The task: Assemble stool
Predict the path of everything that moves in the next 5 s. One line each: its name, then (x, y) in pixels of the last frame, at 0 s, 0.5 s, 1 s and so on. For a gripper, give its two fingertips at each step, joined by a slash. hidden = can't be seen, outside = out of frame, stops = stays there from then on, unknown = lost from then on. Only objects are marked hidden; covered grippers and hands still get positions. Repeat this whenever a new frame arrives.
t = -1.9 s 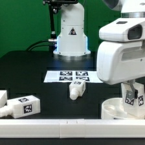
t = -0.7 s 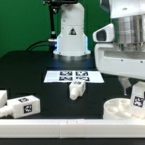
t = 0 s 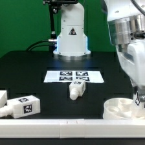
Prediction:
white stool leg: (140, 102) (143, 103) (137, 103) (135, 103) (135, 103) (136, 103) (137, 104) (138, 104) (135, 103) (136, 103) (135, 104)
round white stool seat: (125, 111) (124, 108) (122, 110) (121, 110) (121, 110) (121, 110) (121, 109) (122, 109) (120, 110) stops
gripper: (138, 95)/(143, 99) outside/(143, 101) outside outside (135, 82)/outside (133, 84)/outside (121, 86)/outside (139, 93)/outside (140, 101)/outside (132, 102)/(139, 95) (131, 100)/(138, 97)

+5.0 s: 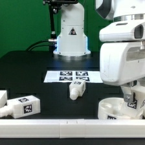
white stool leg: (135, 104) (136, 106) (134, 106) (122, 105) (120, 105) stops
round white stool seat: (120, 111) (124, 110) (125, 110) (125, 111) stops
gripper: (131, 100)/(138, 97) (130, 103)/(143, 100) (128, 103)/(144, 102) (115, 100)/(131, 103) (111, 100)/(132, 103) (102, 80)/(130, 82) (102, 83)/(130, 85) (91, 72)/(119, 72) (86, 74)/(114, 74) (67, 87)/(91, 86) (65, 85)/(88, 85)

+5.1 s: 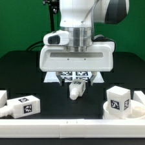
white stool leg: (77, 89) (77, 89) (77, 89) (85, 87) (90, 86) (93, 86) (88, 85) (83, 85) (80, 86) (77, 86) (77, 86)
gripper: (64, 86)/(87, 85) (66, 87)/(88, 87) (71, 88)/(84, 88) (82, 87)/(92, 85) (85, 88)/(91, 84) (91, 88)/(92, 84) (91, 88)/(85, 84) (88, 87)/(79, 84) (82, 88)/(71, 85) (87, 85)/(70, 77) (91, 84)/(80, 75)

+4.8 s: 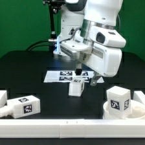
gripper: (92, 84)/(79, 75) (83, 82)/(82, 74) (77, 82)/(86, 75) (70, 80)/(91, 78) (71, 79)/(93, 80) (71, 80)/(93, 82) (64, 84)/(86, 84) (67, 83)/(88, 83) (66, 82)/(87, 83) (66, 85)/(86, 88) (72, 86)/(82, 87)

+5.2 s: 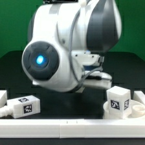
white stool leg: (77, 83) (80, 76) (104, 62) (127, 63) (136, 65) (143, 70) (142, 76) (142, 81) (143, 87) (143, 90) (141, 91)
gripper: (74, 83)/(84, 83) (75, 78)/(86, 78) (103, 61)/(116, 60) (114, 64)/(127, 63) (130, 66)/(144, 65) outside (141, 73)/outside (138, 81)/outside (138, 88)/outside (139, 91)/outside (137, 91)/outside

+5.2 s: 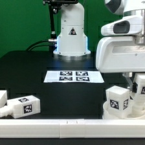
white stool leg: (118, 104) (118, 104) (118, 104) (118, 104) (118, 104) (119, 104) (117, 103) (114, 101) (112, 100) (111, 100) (109, 100)
white stool leg: (140, 91) (141, 93) (141, 95) (141, 96) (141, 96) (140, 96) (139, 96) (139, 97) (139, 98) (137, 98) (134, 97)
gripper: (135, 91)/outside (136, 96)/outside (135, 96)/outside (132, 88)/outside (129, 89)/outside (136, 88)/outside (130, 88)/(143, 90) (129, 87)/(138, 91) (139, 87)/(139, 92) outside/(141, 92) (144, 83)/(143, 90)

